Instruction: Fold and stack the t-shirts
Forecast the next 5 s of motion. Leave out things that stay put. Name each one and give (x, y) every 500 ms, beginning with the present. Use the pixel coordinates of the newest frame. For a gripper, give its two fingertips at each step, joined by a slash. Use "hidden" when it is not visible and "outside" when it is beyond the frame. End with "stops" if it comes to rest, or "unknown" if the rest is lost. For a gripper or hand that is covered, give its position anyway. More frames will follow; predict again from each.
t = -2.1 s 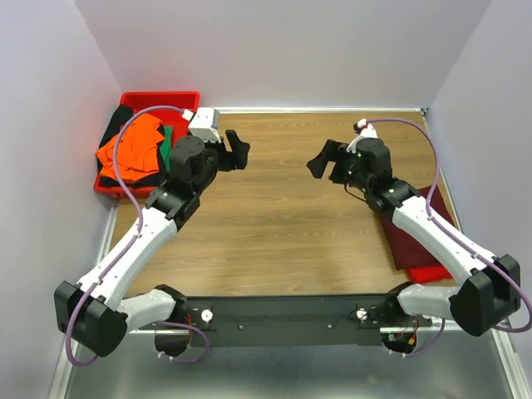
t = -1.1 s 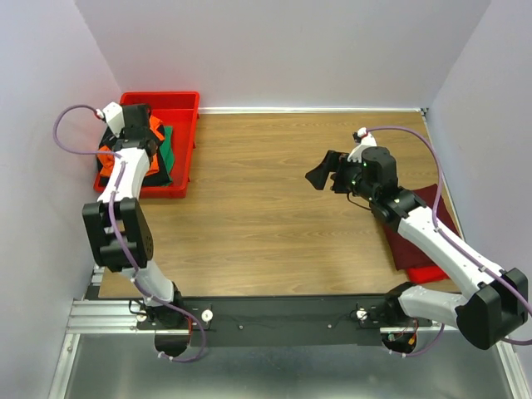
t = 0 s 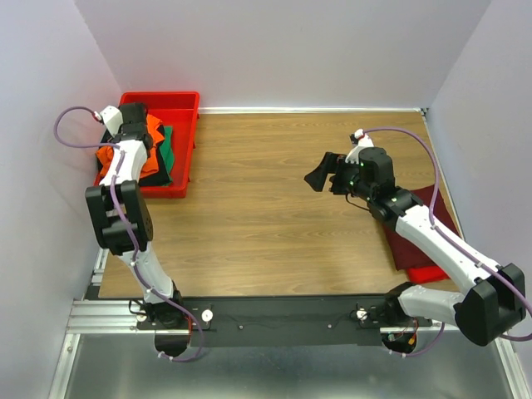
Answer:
orange t-shirt: (133, 148) (133, 148) (133, 145) (133, 140) (166, 127) (244, 154) (290, 175) stops
robot's left gripper: (129, 158)/(136, 151) (128, 172)/(139, 161) (133, 160)/(133, 160) (120, 115)/(120, 115) (178, 63)/(178, 63) (294, 95)/(294, 95) (318, 110)/(330, 111) (252, 151)/(256, 150) (234, 169)/(238, 167) (230, 178)/(238, 176) (231, 182)/(240, 181)
robot's right gripper: (306, 177)/(329, 178) (306, 177)/(329, 178) (306, 178)/(329, 179) (305, 179)/(328, 179) (307, 176)/(331, 177) (316, 168)/(341, 170) (316, 172)/(341, 175) (309, 187)/(331, 191) (305, 192)/(326, 197) stops

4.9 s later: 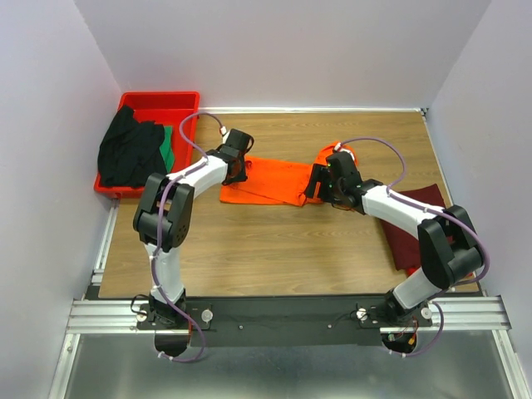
orange t-shirt: (290, 178) (290, 178) (290, 178) (289, 177) (289, 178) (288, 179) (294, 174) (295, 149) (288, 117) (302, 54) (296, 149)
robot's left gripper: (231, 180)/(240, 179) (230, 184)/(239, 183) (233, 181)/(233, 181) (229, 166)/(229, 166) (230, 174)/(230, 174) (228, 168)/(228, 168) (216, 147)/(216, 147) (196, 109)/(196, 109) (206, 35)/(206, 35) (189, 25)/(189, 25) (217, 173)/(217, 173)
robot's right gripper: (306, 192)/(327, 196) (306, 192)/(328, 197) (306, 192)/(328, 196) (307, 190)/(329, 194) (307, 185)/(327, 189) (322, 180)/(322, 180) (362, 130)/(362, 130) (396, 92)/(396, 92) (364, 42)/(364, 42) (391, 25)/(391, 25) (349, 192)/(351, 193)

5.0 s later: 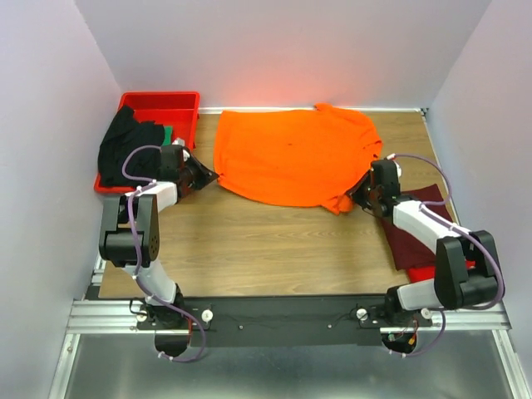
folded maroon t-shirt: (421, 228) (421, 228) (421, 228) (421, 228) (424, 229) (435, 234) (441, 236) stops
folded red t-shirt: (430, 245) (430, 245) (430, 245) (430, 245) (433, 247) (444, 253) (449, 256) stops
robot's left gripper: (217, 175)/(218, 175) (209, 184)/(213, 180) (199, 197)/(204, 194) (200, 205)/(208, 200) stops
robot's right gripper: (346, 192)/(351, 195) (346, 190)/(360, 201) (344, 190)/(359, 199) (342, 194)/(359, 200) (364, 204)/(380, 215) (392, 210)/(403, 225) (372, 195)/(387, 206) (338, 200)/(352, 202) (335, 213)/(348, 213) (340, 218)/(344, 218) (340, 220)/(349, 220)

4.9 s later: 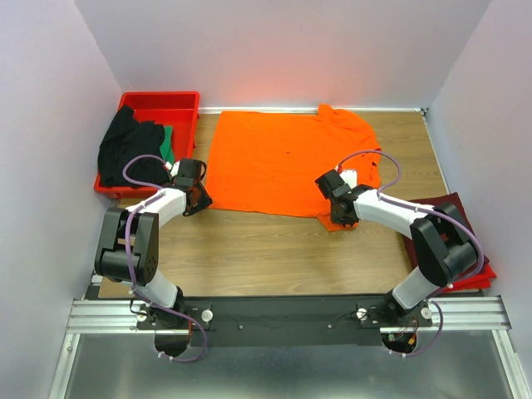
robot's left gripper: (200, 209)/(208, 204) (201, 209)/(209, 204) (201, 208)/(208, 204) (200, 208)/(208, 203) (201, 208)/(209, 203) (199, 208)/(209, 202) (198, 207)/(203, 204) (201, 206)/(201, 206) (200, 206)/(200, 206) (198, 200)/(198, 200) (193, 204)/(193, 204)
robot's right gripper: (341, 220)/(347, 220) (341, 223)/(349, 223) (345, 221)/(346, 221) (341, 225)/(342, 225) (342, 236)/(344, 236) (335, 233)/(344, 234) (334, 232)/(344, 234) (338, 236)/(342, 236) (343, 234)/(343, 234) (353, 237)/(353, 237) (355, 247)/(355, 247)

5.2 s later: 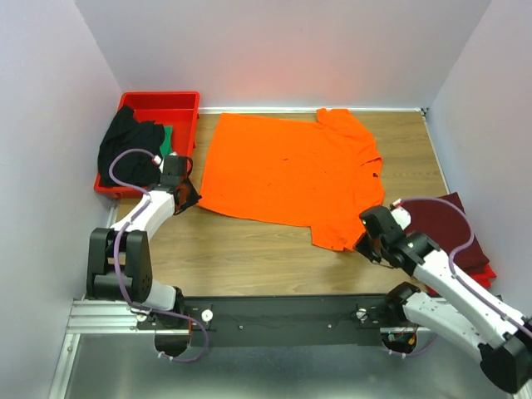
orange t-shirt: (296, 174) (296, 168) (295, 162) (296, 160) stops
robot's left gripper: (194, 201)/(194, 201) (203, 175)/(203, 175) (205, 156)/(205, 156) (205, 158)/(205, 158) (205, 153)/(205, 153) stops
robot's right gripper: (357, 246)/(357, 246) (355, 200)/(355, 200) (362, 180)/(362, 180) (367, 173)/(367, 173) (373, 168)/(373, 168) (371, 166)/(371, 166) (371, 164)/(371, 164) (371, 162)/(371, 162) (371, 162)/(371, 162) (371, 158)/(371, 158) (366, 155)/(371, 162)

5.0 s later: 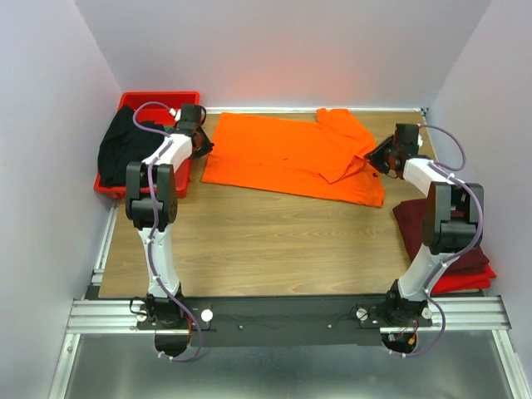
robot's left gripper: (205, 152)/(208, 151) (208, 144)/(217, 139) (213, 145)/(223, 141) (215, 146)/(225, 143) (216, 147)/(225, 144) (219, 152)/(228, 149) (220, 170)/(228, 166) (216, 173)/(224, 169) stops
robot's right gripper: (366, 155)/(371, 162) (355, 154)/(368, 164) (336, 181)/(341, 183) (333, 175)/(338, 177) (328, 163)/(333, 165) (321, 147)/(339, 154) (335, 158)/(354, 166) (339, 163)/(355, 171) (333, 155)/(348, 162) (330, 152)/(345, 160) (334, 146)/(350, 156)

